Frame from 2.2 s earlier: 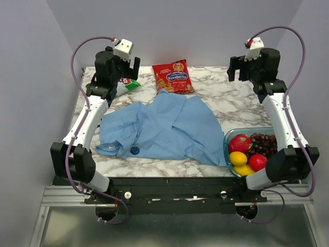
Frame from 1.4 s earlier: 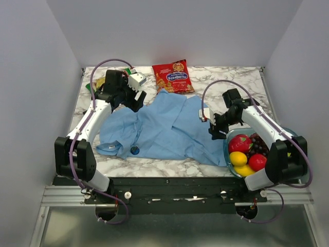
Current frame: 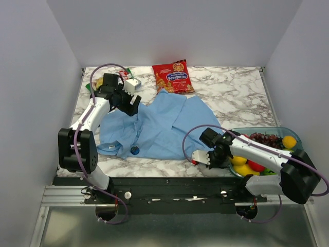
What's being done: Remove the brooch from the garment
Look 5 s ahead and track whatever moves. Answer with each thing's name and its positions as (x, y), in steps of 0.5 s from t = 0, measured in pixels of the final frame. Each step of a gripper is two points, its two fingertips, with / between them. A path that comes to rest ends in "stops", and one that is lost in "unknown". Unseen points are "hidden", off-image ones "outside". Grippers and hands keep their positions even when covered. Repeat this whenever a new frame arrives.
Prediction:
blue shirt: (163, 130) (162, 128) (162, 126) (163, 125) (174, 102) (174, 77) (172, 54) (172, 57) (171, 91) (169, 116) (169, 112)
round orange brooch: hidden hidden hidden hidden hidden (141, 90) (137, 81) (127, 91) (127, 121) (133, 136) (135, 129)
round dark blue brooch: (135, 150) (135, 150) (137, 151) (139, 151) (152, 118) (148, 80) (137, 51) (128, 57) (131, 90) (140, 111) (140, 105)
robot's left gripper: (127, 104)/(137, 111) (120, 98)/(131, 103) (130, 117)/(138, 120) (137, 125)/(142, 126) (138, 97)/(138, 97) (116, 46)/(116, 46) (99, 13)/(99, 13) outside (103, 59)/(103, 59) (118, 80)/(118, 80) (118, 82)/(125, 86)
robot's right gripper: (222, 166)/(222, 166) (214, 123)/(214, 123) (225, 115)/(225, 115) (225, 114)/(225, 114) (234, 78)/(234, 78) (249, 36)/(249, 36) (276, 0)/(276, 0) outside (243, 62)/(243, 62) (221, 71)/(223, 70) (215, 86)/(222, 79)

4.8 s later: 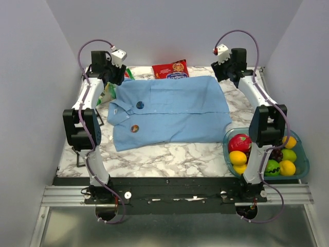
blue shirt: (169, 112) (169, 112) (170, 112) (171, 112) (172, 112) (172, 113) (178, 113) (183, 113) stops
round orange brooch: (135, 129) (135, 129) (136, 130) (138, 131) (140, 132) (142, 133) (150, 132) (159, 130) (160, 130) (158, 130) (157, 135)
round dark blue brooch: (140, 105) (140, 105) (141, 106) (142, 107) (142, 107) (143, 108) (146, 111) (150, 114) stops
robot's left gripper: (116, 75)/(124, 79) (124, 122)/(126, 123) (123, 135)/(124, 136) (132, 123)/(136, 126) (136, 129)/(140, 131) (140, 131)/(140, 131) (149, 130)/(149, 130) (156, 128)/(156, 128) (157, 128)/(157, 128) (157, 130)/(158, 128) (157, 132)/(158, 128)
robot's right gripper: (216, 75)/(225, 69) (212, 121)/(213, 115) (224, 121)/(225, 117) (222, 115)/(224, 110) (210, 115)/(213, 108) (206, 116)/(209, 109) (182, 121)/(182, 113) (167, 132)/(166, 122) (163, 130)/(162, 124) (159, 127)/(158, 124) (158, 127)/(158, 126)

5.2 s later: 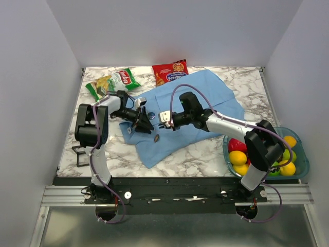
round orange brooch: (157, 138) (159, 140) (159, 140) (159, 140) (158, 140) (153, 138) (148, 136) (146, 135) (145, 134) (144, 131) (142, 127)
robot's left gripper: (152, 132)/(154, 128) (152, 127)/(158, 130) (157, 130)/(163, 135) (159, 134)/(166, 140) (155, 133)/(162, 140) (153, 135)/(156, 138) (147, 132)/(150, 134) (146, 133)/(148, 135) (148, 133)/(148, 133) (146, 130)/(146, 130) (146, 126)/(146, 126)
robot's right gripper: (159, 127)/(159, 126) (173, 109)/(174, 107) (189, 105)/(192, 103) (192, 109)/(196, 106) (192, 109)/(195, 107) (191, 108)/(195, 106) (190, 108)/(194, 106) (190, 107)/(193, 104) (189, 104)/(192, 101) (182, 113)/(183, 109) (176, 124)/(176, 119)

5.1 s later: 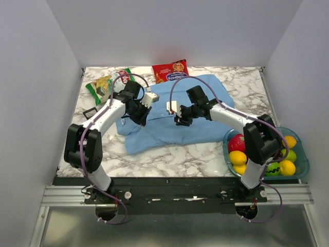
round orange brooch: (142, 126) (144, 123) (147, 120) (147, 123) (148, 125) (150, 127) (151, 128) stops
round dark blue brooch: hidden hidden (147, 110) (146, 111) (146, 112) (147, 113) (147, 114) (147, 116) stops
robot's left gripper: (146, 125)/(146, 125) (149, 118)/(149, 118) (149, 118)/(149, 118) (148, 119)/(148, 119) (149, 123)/(149, 123) (150, 123)/(150, 123) (150, 129)/(150, 129) (152, 129)/(152, 129) (152, 129)/(152, 129) stops
robot's right gripper: (176, 125)/(176, 119) (178, 132)/(178, 126) (163, 126)/(166, 117) (153, 131)/(154, 129) (153, 133)/(154, 130) (152, 127)/(154, 120) (155, 133)/(155, 126) (154, 135)/(155, 131) (154, 134)/(154, 132) (155, 132)/(155, 131) (155, 130)/(155, 129)

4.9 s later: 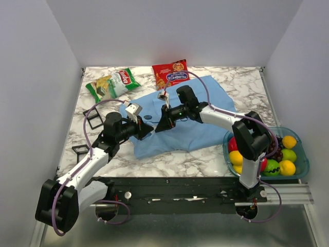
robot's right gripper: (155, 131)/(155, 130) (154, 129)/(155, 128) (155, 128)/(157, 126) (156, 127)/(157, 126) (154, 126)/(156, 125) (154, 126)/(155, 125) (154, 126)/(155, 124) (154, 125)/(155, 124) (153, 125)/(154, 124) (156, 118)/(159, 115) (163, 124)/(164, 119)

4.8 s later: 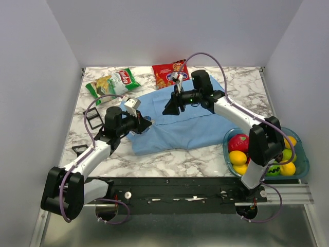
robot's right gripper: (162, 114)/(165, 108) (161, 123)/(163, 118) (155, 130)/(156, 128) (157, 124)/(158, 122) (159, 118)/(160, 115) (157, 121)/(158, 119) (157, 122)/(157, 121) (155, 121)/(156, 121) (155, 122)/(155, 122) (153, 120)/(153, 120) (158, 117)/(159, 115)

